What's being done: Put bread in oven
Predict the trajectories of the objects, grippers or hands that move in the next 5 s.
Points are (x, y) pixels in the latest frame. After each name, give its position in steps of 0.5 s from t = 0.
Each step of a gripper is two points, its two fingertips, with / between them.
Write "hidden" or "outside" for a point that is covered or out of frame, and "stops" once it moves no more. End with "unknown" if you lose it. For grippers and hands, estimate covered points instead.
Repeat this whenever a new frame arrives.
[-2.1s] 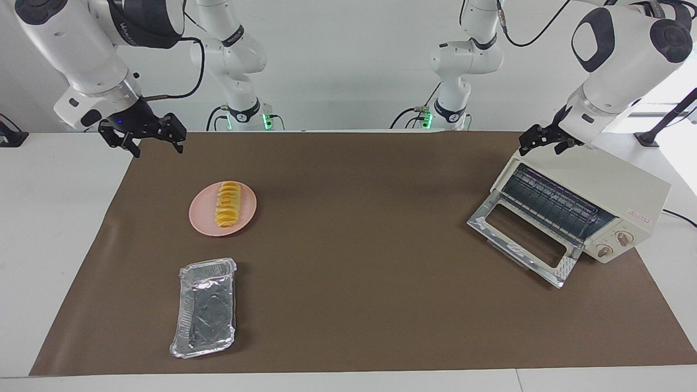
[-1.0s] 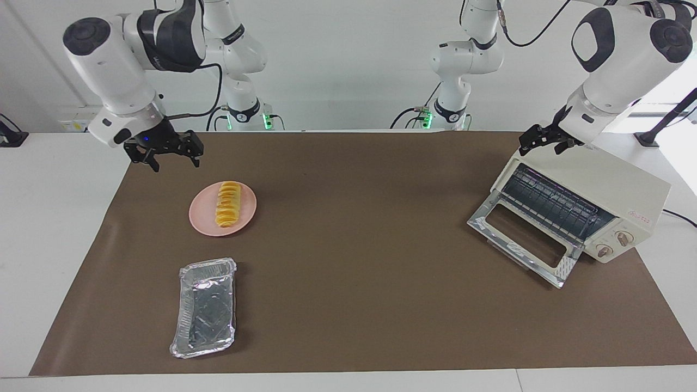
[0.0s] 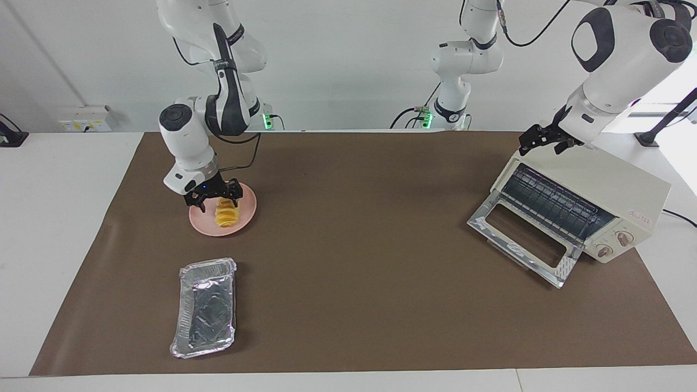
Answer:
yellow ridged bread: (228, 204) (228, 204) (230, 204) (232, 204) (218, 203) (207, 225) (205, 262) (206, 291) (205, 299) (203, 303) (203, 305)
robot's right gripper: (205, 211)/(235, 206) (217, 214)/(246, 209) (219, 215)/(243, 211) (227, 216)/(235, 214) (215, 209)/(220, 208) (201, 233)/(207, 232) (202, 280)/(208, 278) (200, 305)/(206, 303) (201, 313)/(206, 312) (193, 316)/(211, 312) (174, 313)/(211, 303)

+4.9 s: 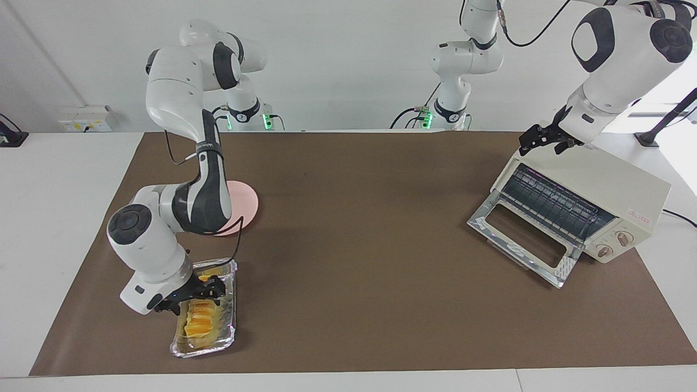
yellow ridged bread: (203, 305) (203, 306) (203, 306) (201, 306) (200, 305) (206, 291) (275, 242) (348, 218) (361, 220) stops
aluminium foil tray: (205, 307) (205, 307) (205, 307) (203, 306) (205, 304) (214, 287) (286, 241) (359, 217) (370, 219) stops
robot's right gripper: (179, 312)/(216, 303) (154, 315)/(193, 303) (155, 322)/(188, 311) (167, 319)/(190, 312) (180, 314)/(181, 314) (187, 296)/(187, 296) (254, 249)/(255, 248) (334, 220)/(335, 220) (353, 225)/(354, 225) (348, 225)/(349, 225) (331, 217)/(354, 216)

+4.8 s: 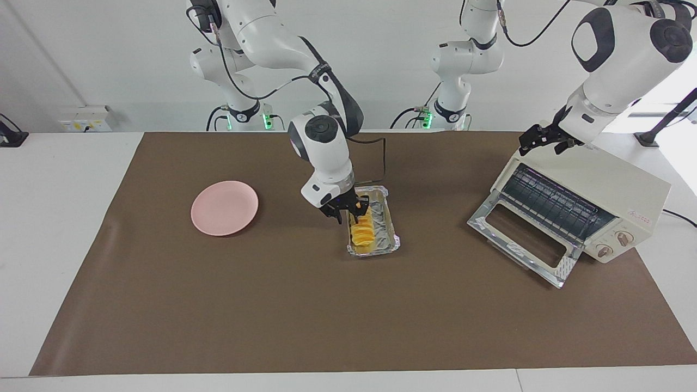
yellow ridged bread: (362, 222) (362, 222) (362, 222) (362, 222) (362, 222) (362, 222) (362, 222) (362, 222) (380, 227) (463, 235) (523, 221)
aluminium foil tray: (371, 221) (371, 221) (371, 221) (371, 221) (371, 221) (371, 221) (371, 221) (372, 221) (389, 225) (471, 233) (528, 219)
robot's left gripper: (524, 153)/(557, 151) (522, 150)/(556, 149) (503, 165)/(536, 159) (404, 212)/(435, 207) (342, 228)/(372, 222) (347, 230)/(362, 227) (339, 224)/(354, 222) (342, 222)/(352, 220) (360, 220)/(360, 220) (452, 240)/(452, 240) (521, 225)/(521, 225)
robot's right gripper: (341, 223)/(355, 222) (291, 211)/(324, 212) (219, 201)/(256, 196) (180, 173)/(218, 167) (154, 155)/(194, 152) stops

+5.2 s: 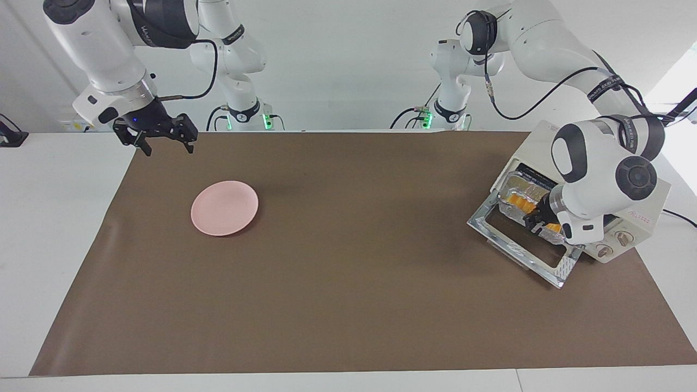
yellow ridged bread: (536, 213) (546, 203) stops
aluminium foil tray: (540, 211) (550, 202) stops
robot's left gripper: (528, 220)/(528, 220) (540, 210)/(541, 209) (539, 202)/(539, 202) (540, 216)/(552, 204) (553, 214)/(577, 192) (564, 152)/(596, 140) (545, 124)/(578, 117) (549, 127)/(583, 122) (531, 131)/(568, 131) (520, 141)/(557, 142) (520, 143)/(557, 145)

